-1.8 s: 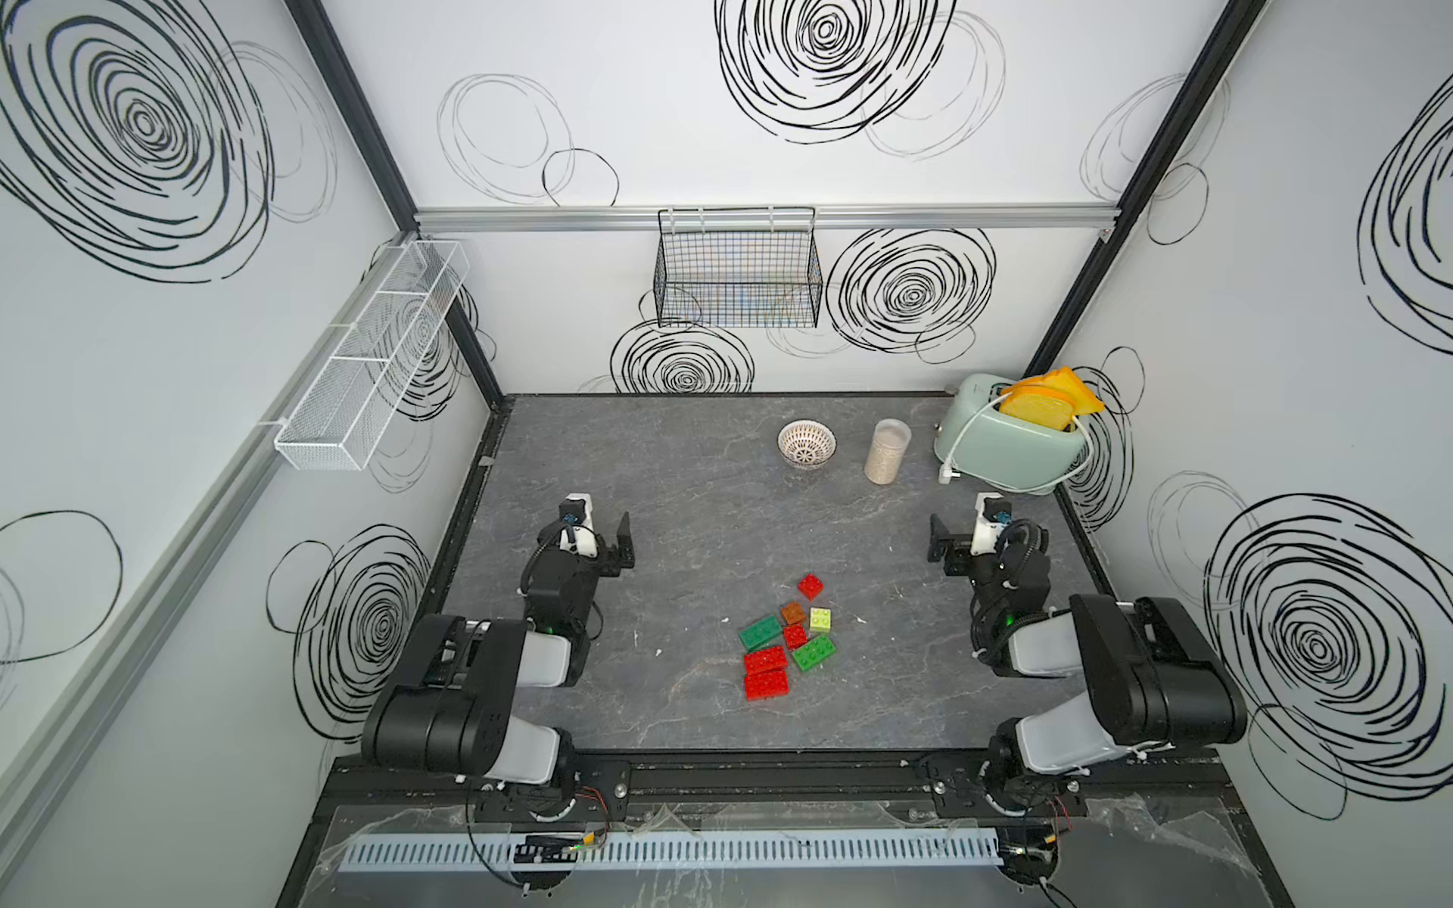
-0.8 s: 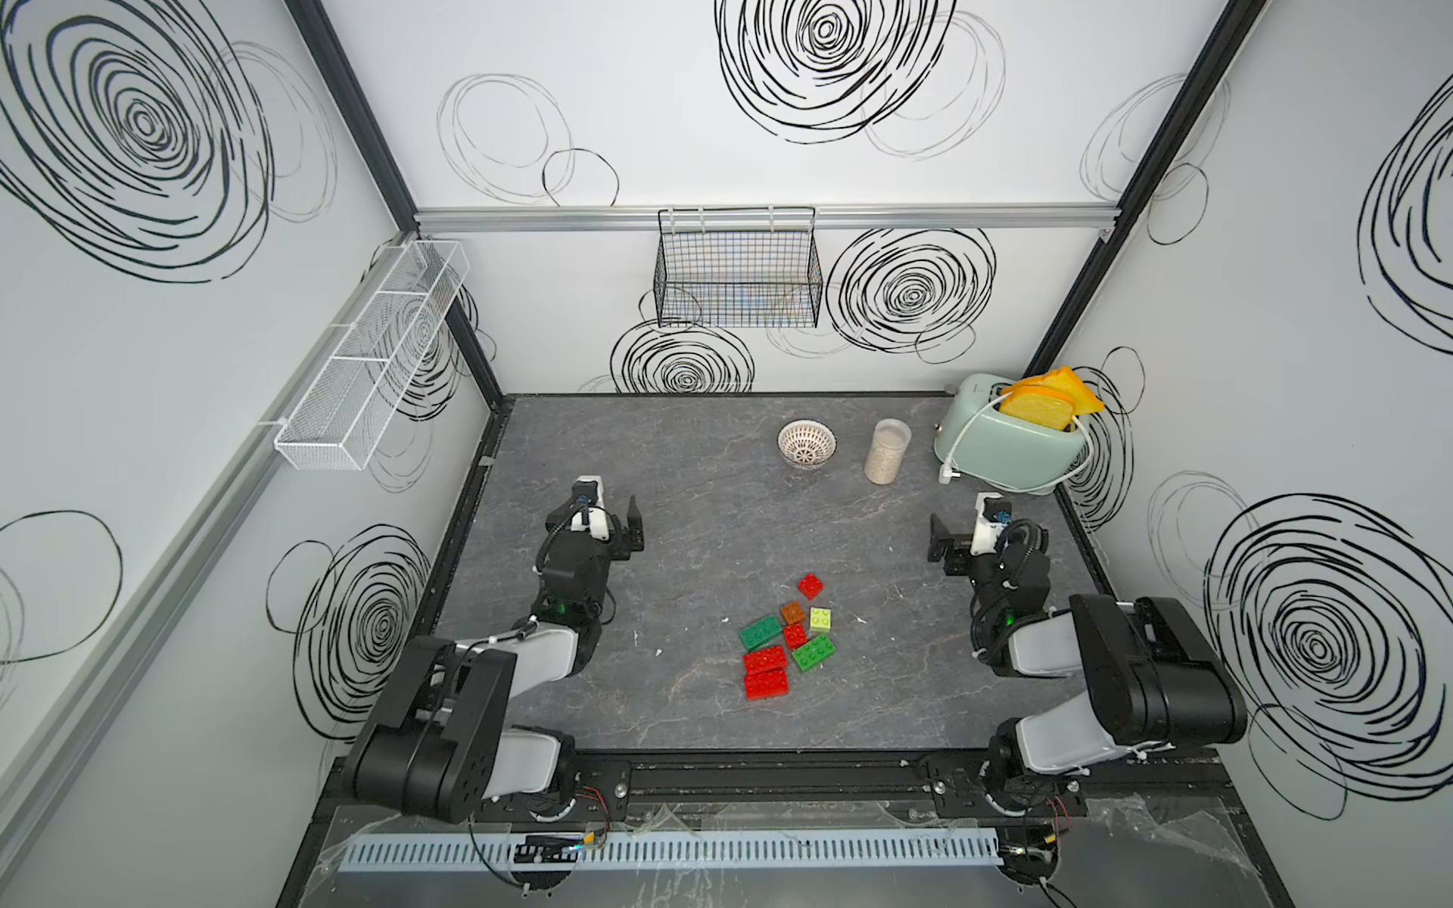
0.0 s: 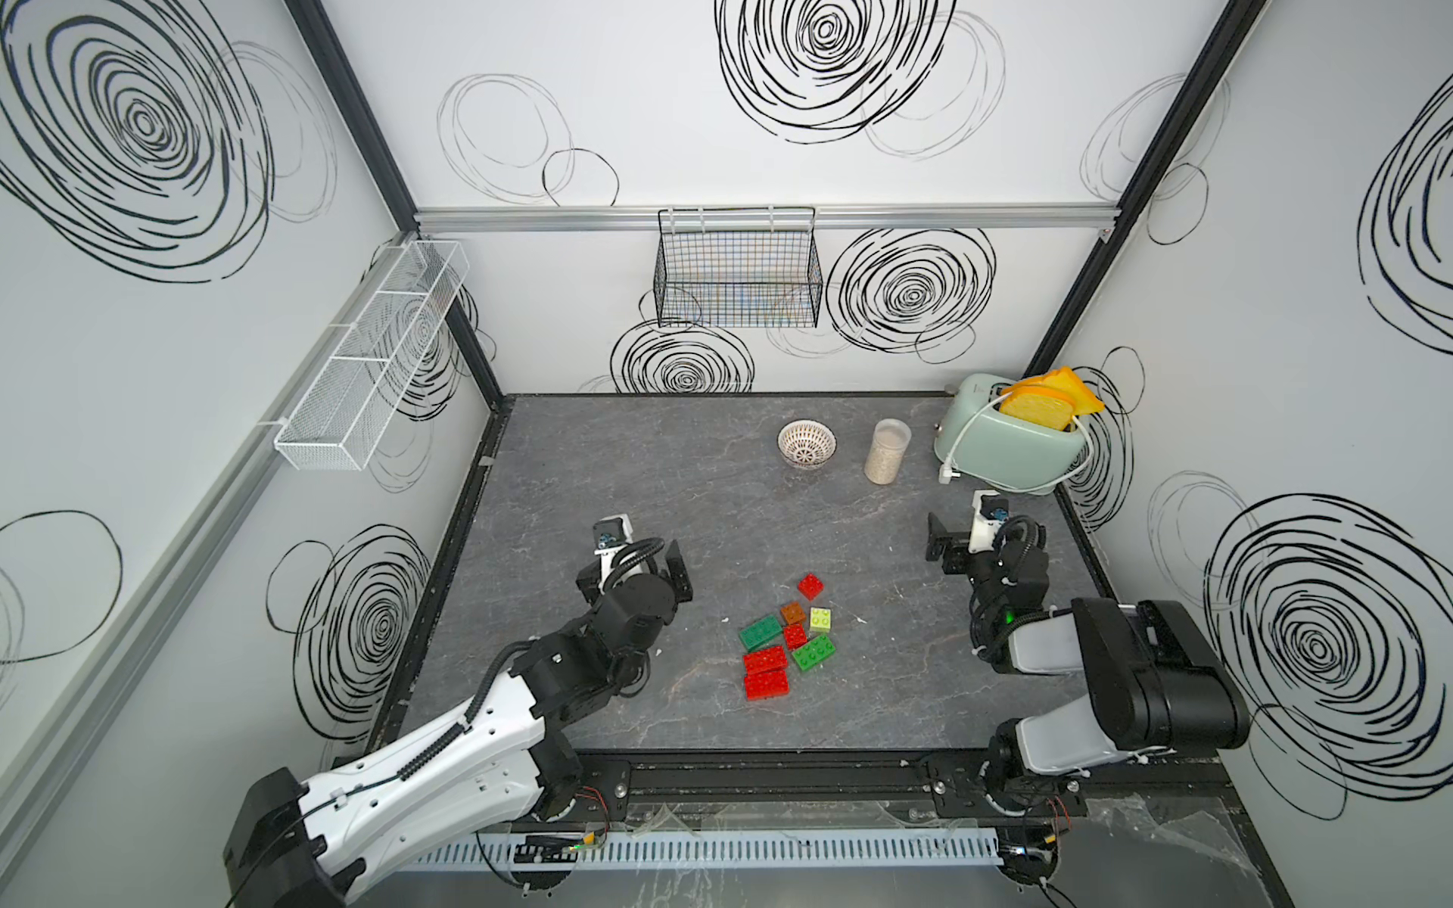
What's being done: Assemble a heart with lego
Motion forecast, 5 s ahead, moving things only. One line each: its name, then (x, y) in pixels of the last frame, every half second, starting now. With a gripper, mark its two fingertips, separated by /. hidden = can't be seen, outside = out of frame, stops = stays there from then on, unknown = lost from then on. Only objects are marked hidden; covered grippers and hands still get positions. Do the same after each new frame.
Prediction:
bright green long brick: (813, 651) (813, 651) (813, 651) hidden hidden hidden (826, 633) (849, 609) (872, 586) hidden hidden
left gripper: (588, 558)/(674, 540) (611, 577)/(695, 567) (590, 559)/(667, 541) (584, 554)/(660, 533) (584, 554)/(661, 533) (584, 554)/(661, 533) (594, 551)/(669, 534) (619, 545)/(689, 537) (644, 539)/(709, 540) stops
right gripper: (931, 511)/(990, 511) (872, 505)/(927, 499) (820, 597)/(855, 572) (798, 651)/(827, 623) (796, 662)/(824, 636) (800, 664)/(821, 642) (810, 639)/(831, 622) (824, 606)/(854, 593) (839, 574)/(876, 564) (847, 581)/(878, 564) (854, 591)/(877, 571)

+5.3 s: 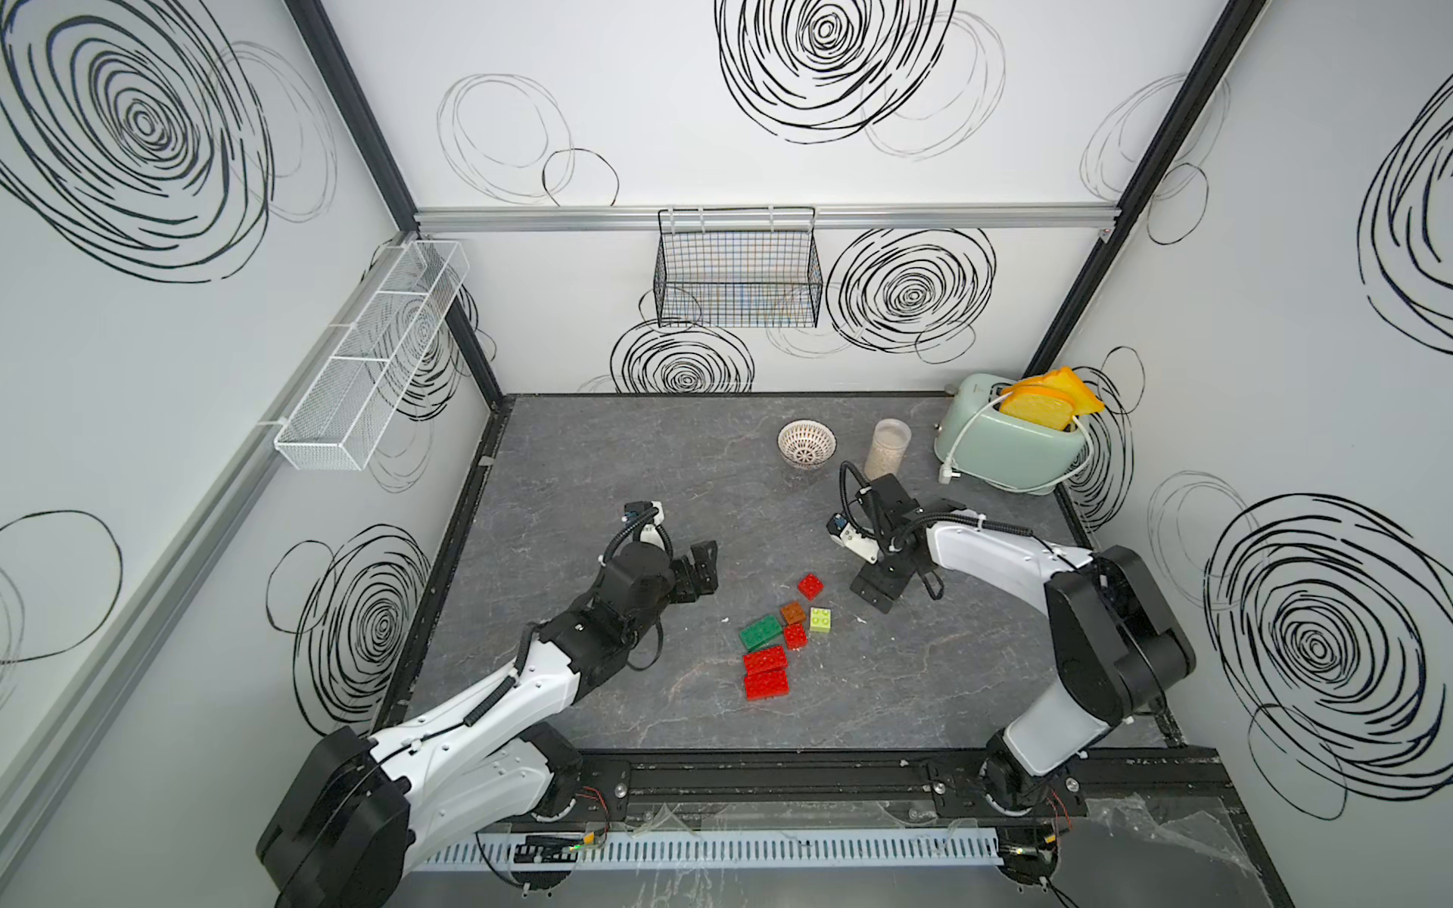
small red square brick: (810, 586) (810, 586) (810, 586) (810, 586) (810, 586) (810, 586) (810, 586) (808, 584) (799, 581) (786, 581) (778, 578)
left gripper: (652, 538)/(715, 540) (652, 538)/(713, 540) (652, 538)/(713, 540) (652, 539)/(714, 542) (655, 541)/(715, 546) (658, 543)/(717, 548) (661, 543)/(720, 549) (661, 543)/(720, 548) (671, 545)/(722, 552) (695, 554)/(722, 561) (700, 554)/(723, 563)
right gripper: (858, 595)/(879, 574) (854, 590)/(872, 572) (857, 596)/(875, 577) (854, 594)/(873, 576) (845, 592)/(863, 573) (845, 591)/(863, 571) (851, 593)/(867, 573) (846, 592)/(860, 572) (832, 587)/(845, 567) (820, 584)/(831, 564) (805, 592)/(814, 571)

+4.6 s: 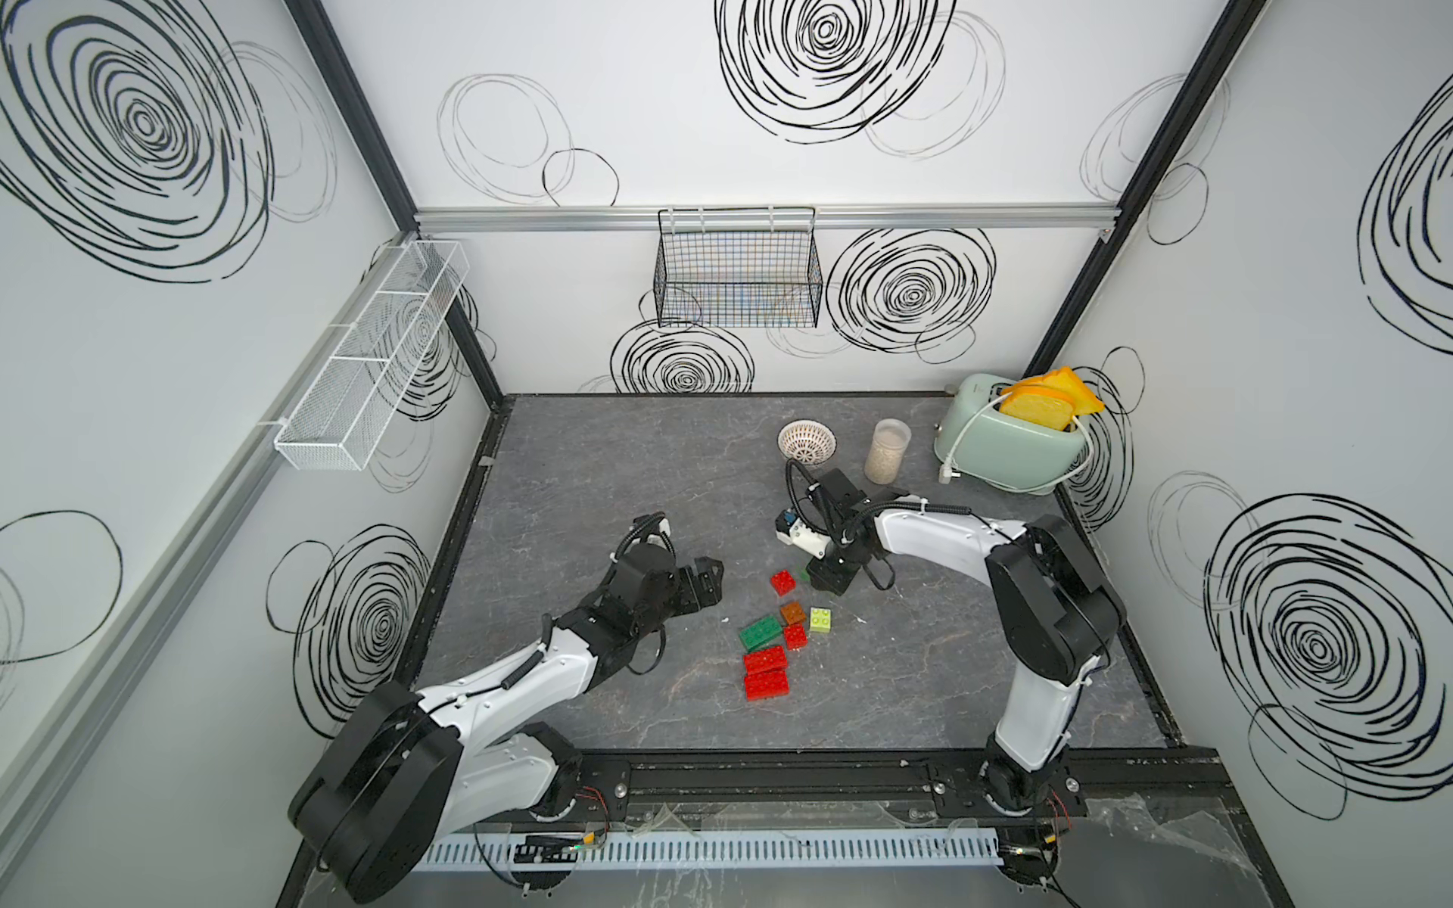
bright green long brick: hidden hidden (783, 592) (765, 592) (778, 565) (785, 552) (767, 556) stops
left gripper: (699, 556)/(722, 563) (700, 554)/(723, 563) (702, 552)/(724, 563) (692, 549)/(715, 561) (697, 549)/(725, 562) (715, 549)/(747, 565) (706, 543)/(741, 556) (677, 543)/(713, 554) stops
right gripper: (817, 583)/(829, 563) (801, 594)/(810, 573) (785, 604)/(792, 583) (765, 604)/(772, 581) (778, 578)/(785, 556) (785, 563)/(792, 543) (769, 565)/(773, 544) stops

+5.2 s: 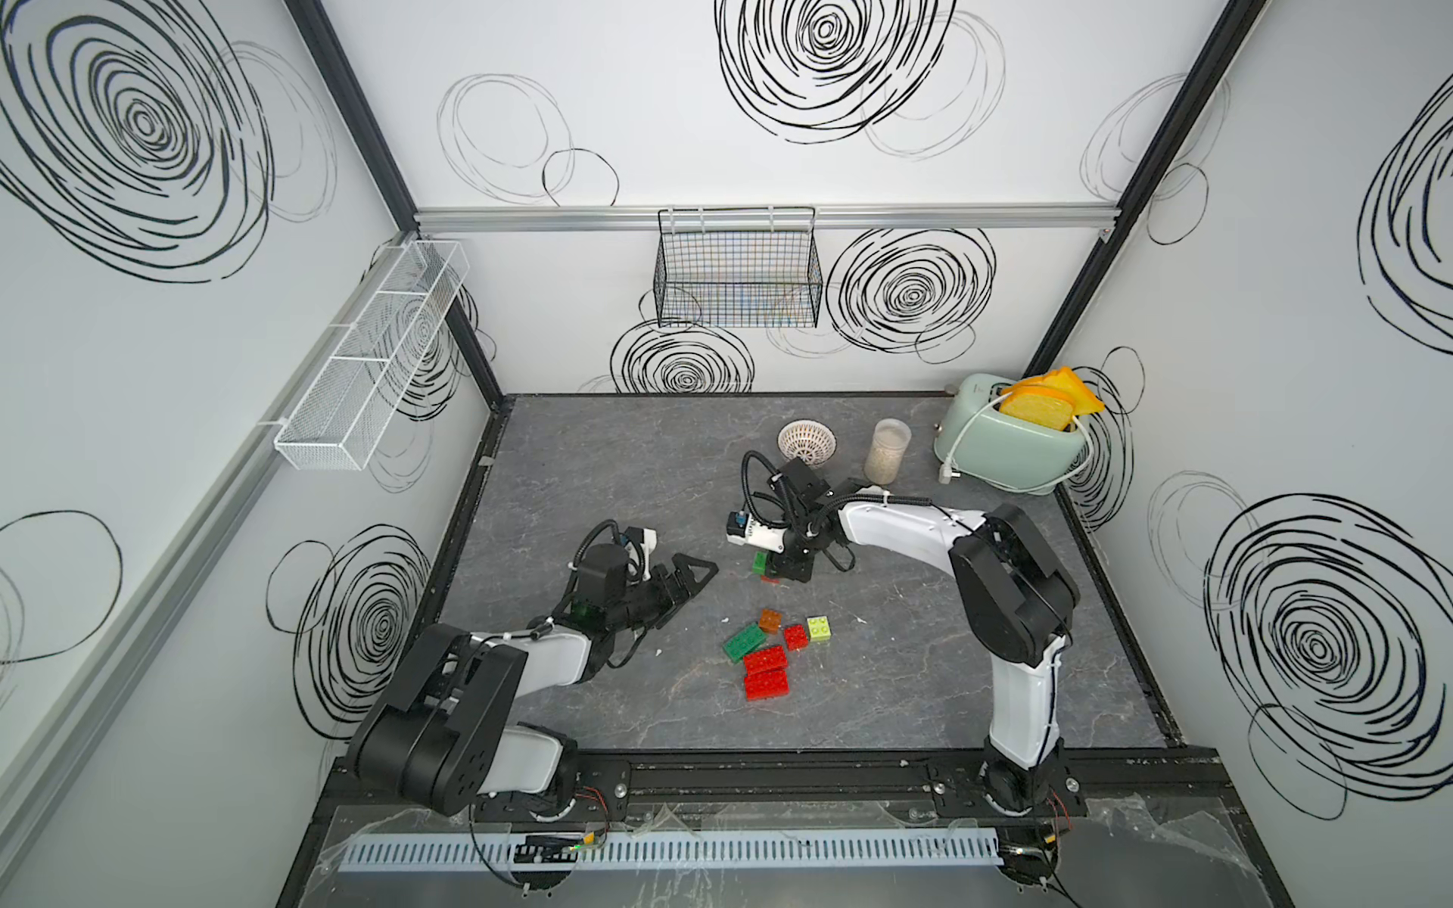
dark green long brick: (742, 642) (742, 642) (742, 642) (742, 642) (737, 629) (736, 621) (736, 617) stops
left gripper: (683, 554)/(720, 565) (690, 556)/(726, 567) (690, 554)/(726, 565) (647, 540)/(683, 549) (614, 543)/(650, 550) stops
right gripper: (772, 577)/(779, 556) (773, 572)/(782, 552) (776, 554)/(792, 536) (767, 654)/(772, 620) (742, 642)/(746, 613) (743, 632)/(745, 605) (743, 629)/(746, 604) stops

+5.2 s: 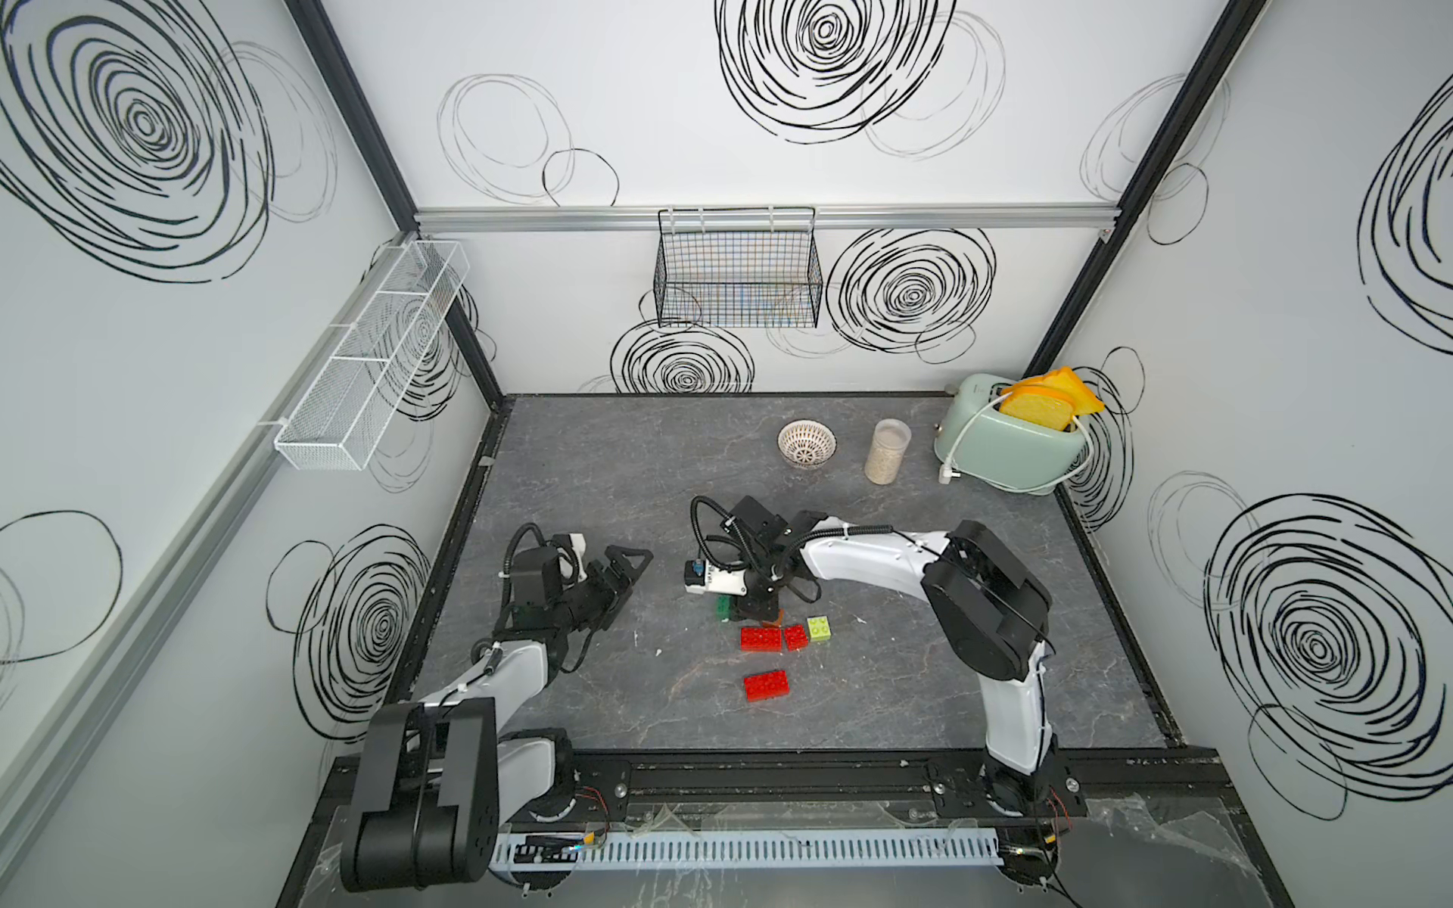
dark green long brick: (738, 606) (779, 543) (778, 544) (773, 550) (772, 554) (772, 555) stops
left gripper: (615, 547)/(654, 554) (674, 549)/(708, 561) (702, 526)/(738, 537) (715, 524)/(750, 536) (722, 527)/(756, 540) (723, 530)/(759, 543) (724, 531)/(761, 545) (729, 531)/(763, 547) (731, 533)/(765, 549) (736, 538)/(766, 551) (745, 544)/(768, 557)
right gripper: (740, 617)/(742, 595) (776, 554)/(785, 533) (776, 554)/(783, 533) (769, 559)/(777, 538) (765, 563)/(774, 543) (765, 563)/(774, 543) (765, 563)/(774, 545) stops

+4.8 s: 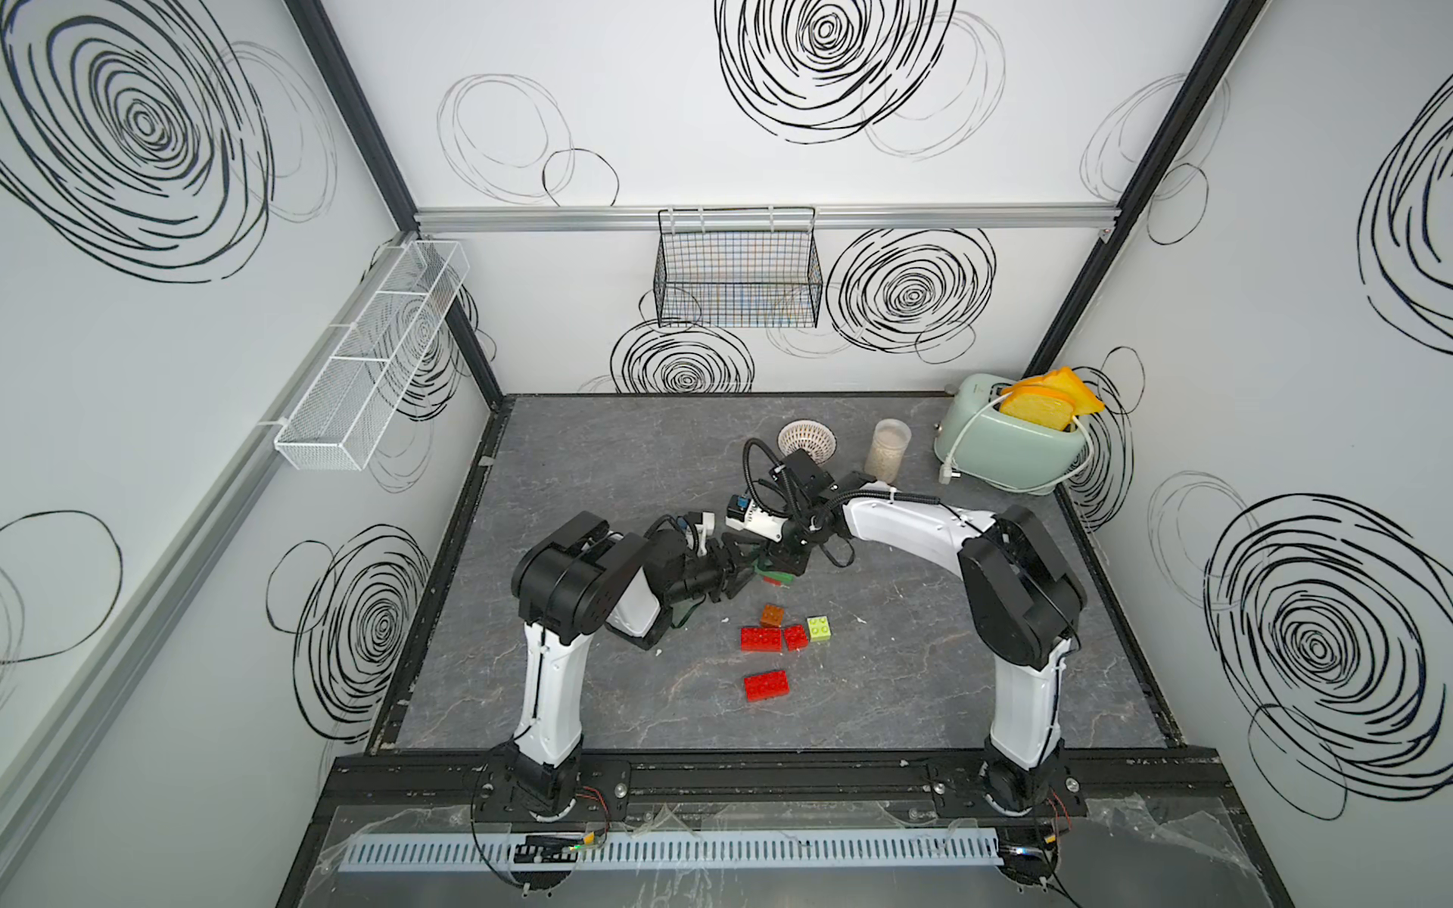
bright green long brick: (776, 572) (779, 577) (785, 584) (780, 584) (741, 569) (736, 565) (738, 566) (742, 567) (755, 573) (760, 576) (766, 578)
dark green long brick: (774, 563) (779, 567) (783, 574) (778, 577) (743, 560) (738, 556) (741, 557) (744, 558) (756, 564) stops
small red square brick: (772, 579) (776, 583) (781, 591) (775, 591) (738, 575) (733, 574) (736, 575) (740, 576) (752, 582) (758, 584) (764, 585)
lime square brick: (817, 627) (817, 627) (817, 627) (817, 627) (817, 627) (817, 627) hidden hidden hidden hidden (788, 572)
left gripper: (740, 543)/(767, 554) (751, 547)/(770, 561) (762, 553)/(774, 567) (767, 560)/(762, 574) (731, 548)/(725, 564) (727, 545)/(720, 561) (729, 546)/(723, 562) (733, 547)/(726, 563) (745, 551)/(738, 567) stops
right gripper: (770, 570)/(779, 552) (776, 572)/(785, 554) (783, 578)/(792, 560) (785, 583)/(795, 559) (794, 588)/(814, 569) (807, 630)/(828, 610) (809, 632)/(827, 615) (810, 631)/(825, 617) (802, 598)/(815, 583) (796, 591)/(807, 574) (789, 585)/(798, 565)

